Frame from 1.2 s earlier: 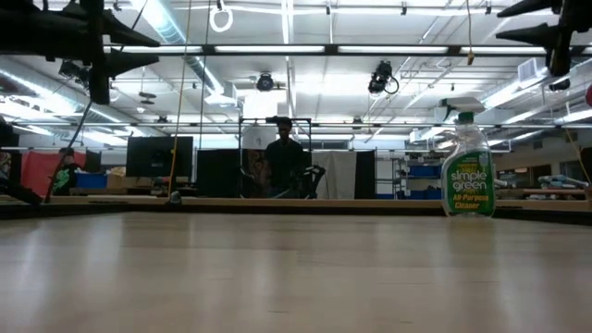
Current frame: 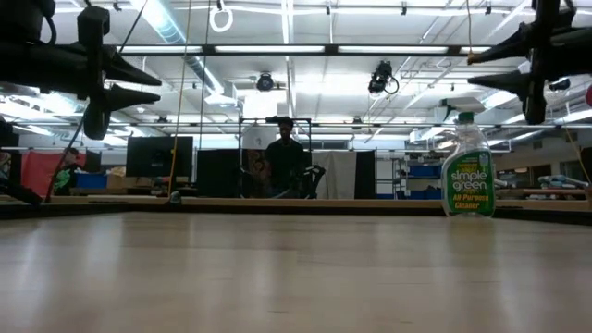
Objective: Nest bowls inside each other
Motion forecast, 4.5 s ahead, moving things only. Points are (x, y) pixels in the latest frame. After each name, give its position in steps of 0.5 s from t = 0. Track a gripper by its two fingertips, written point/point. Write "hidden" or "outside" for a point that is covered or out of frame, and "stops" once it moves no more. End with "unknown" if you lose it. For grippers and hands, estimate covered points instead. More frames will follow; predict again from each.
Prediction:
robot's left gripper: (159, 96)/(160, 84) (155, 113)/(157, 101) (151, 125)/(150, 121) stops
robot's right gripper: (467, 61)/(468, 78) (460, 72)/(459, 89) (460, 87)/(458, 88) stops

